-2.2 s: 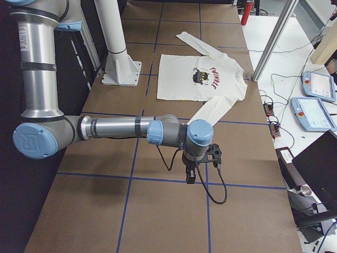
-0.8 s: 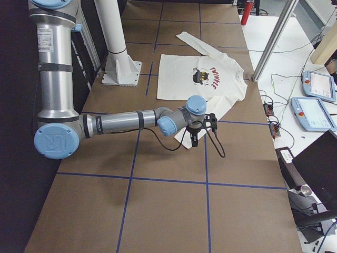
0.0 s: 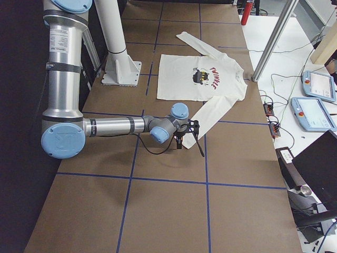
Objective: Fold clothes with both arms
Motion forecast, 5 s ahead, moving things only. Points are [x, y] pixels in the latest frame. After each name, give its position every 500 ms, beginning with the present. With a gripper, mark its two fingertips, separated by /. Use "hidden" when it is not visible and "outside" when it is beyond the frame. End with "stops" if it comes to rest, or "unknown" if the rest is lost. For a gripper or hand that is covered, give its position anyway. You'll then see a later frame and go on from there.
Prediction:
white long-sleeve printed shirt: [203, 83] [203, 83] [203, 83] [203, 83] [204, 81] [205, 80] [205, 78] [204, 74] stops
robot's left gripper: outside outside outside outside outside outside outside outside/[191, 0] outside/[191, 1] outside/[192, 0] [196, 3]/[196, 6]
robot's right gripper: [180, 133]/[179, 147] [182, 135]/[182, 148] [182, 138]/[182, 149] [183, 138]/[183, 144] [189, 132]/[189, 133] [205, 104]/[205, 104] [224, 62]/[224, 62] [221, 46]/[221, 46] [212, 39]/[212, 40] [206, 36]/[209, 43] [210, 48]/[213, 56]

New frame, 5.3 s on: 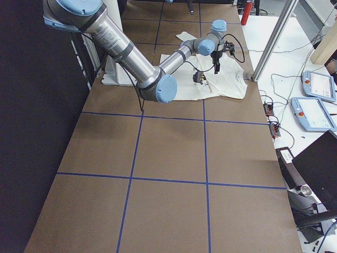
robot's left gripper: [191, 11]/[192, 15] [180, 25]/[183, 28] [179, 29]/[183, 33] [180, 30]/[183, 35] [180, 31]/[183, 36] [182, 35]/[183, 36] [182, 35]/[183, 35] [196, 34]/[196, 34] [209, 36]/[209, 37] [214, 59]/[215, 59] [204, 81]/[206, 82]
robot's right gripper: [214, 63]/[216, 73] [217, 85]/[220, 95] [218, 91]/[221, 102] [218, 91]/[221, 102] [217, 91]/[220, 102] [217, 90]/[220, 101] [216, 92]/[220, 103] [210, 102]/[212, 113] [203, 111]/[204, 123] stops

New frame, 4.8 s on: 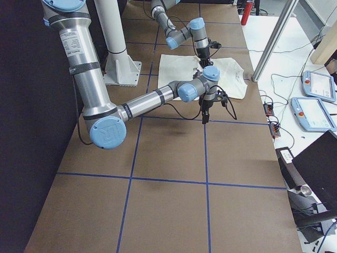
robot's left gripper: [209, 75]/[210, 75] [202, 80]/[205, 82] [198, 65]/[201, 69] [189, 45]/[189, 49] [187, 41]/[187, 44] [187, 40]/[187, 44] [187, 41]/[187, 44] [187, 41]/[187, 45] [185, 41]/[185, 45] [169, 47]/[171, 50] [165, 51]/[167, 55]
robot's right gripper: [202, 111]/[204, 123] [203, 109]/[205, 120] [197, 97]/[197, 109] [175, 90]/[173, 101] [162, 91]/[160, 102] [160, 94]/[158, 104] [159, 98]/[158, 102] [159, 98]/[159, 98] [161, 93]/[161, 93] [163, 88]/[163, 89] [165, 86]/[165, 86]

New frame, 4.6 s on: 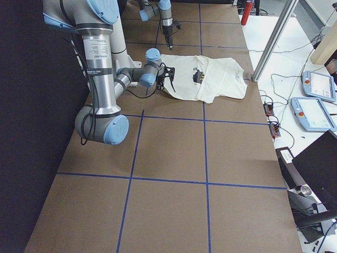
white long-sleeve printed shirt: [203, 78] [203, 78] [204, 78] [204, 78] [204, 78] [203, 77] [201, 77] [192, 76] [188, 77] [191, 78] [197, 78]
robot's left gripper: [167, 49]/[169, 53] [164, 52]/[166, 56] [163, 53]/[165, 57] [163, 53]/[165, 57] [164, 54]/[165, 57] [164, 56]/[164, 56] [163, 51]/[163, 51] [157, 42]/[157, 42] [151, 40]/[151, 40] [165, 39]/[165, 39] [192, 40]/[192, 40]
robot's right gripper: [164, 88]/[164, 88] [165, 86]/[165, 86] [165, 86]/[165, 86] [166, 86]/[166, 86] [166, 86]/[166, 86] [166, 86]/[166, 86] [160, 82]/[160, 83] [148, 79]/[148, 80] [146, 76]/[146, 77] [172, 77]/[172, 77] [196, 81]/[196, 81]

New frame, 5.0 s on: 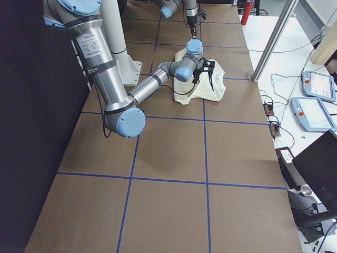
white long-sleeve printed shirt: [198, 77] [201, 78] [202, 79] [202, 79] [203, 79] [203, 79] [203, 79] [202, 80] [201, 81] [199, 82] [191, 85]
robot's left gripper: [194, 40]/[194, 40] [208, 48]/[208, 48] [211, 50]/[211, 50] [214, 51]/[214, 51] [215, 53]/[215, 53] [214, 50]/[217, 53] [213, 47]/[217, 51] stops
robot's right gripper: [197, 81]/[197, 81] [213, 87]/[213, 87] [219, 94]/[219, 94] [220, 93]/[220, 93] [220, 93]/[220, 93] [214, 89]/[212, 95] [191, 90]/[188, 101] [183, 94]/[180, 104] [186, 93]/[184, 102] [185, 97]/[185, 98] [164, 96]/[164, 97]

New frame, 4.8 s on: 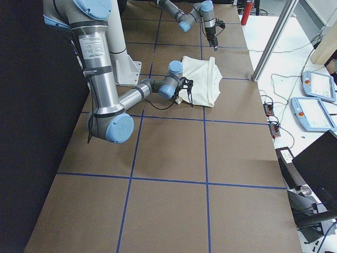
white long-sleeve printed shirt: [199, 82] [183, 88] [174, 90] [170, 91] [170, 91] [170, 89] [179, 86] [188, 82] [194, 80] stops
robot's left gripper: [212, 47]/[216, 51] [210, 47]/[214, 51] [201, 52]/[205, 55] [176, 59]/[181, 63] [171, 63]/[175, 68] [173, 66]/[174, 67] [180, 63]/[180, 64] [201, 60]/[202, 60] [217, 65]/[217, 66] [222, 61]/[224, 63] [217, 48]/[221, 54]
robot's right gripper: [178, 97]/[178, 97] [148, 94]/[148, 95] [142, 86]/[141, 92] [165, 73]/[163, 85] [171, 73]/[169, 86] [171, 74]/[169, 86] [172, 75]/[169, 87] [172, 75]/[169, 87] [173, 76]/[171, 88] [176, 77]/[174, 89] [179, 80]/[177, 90]

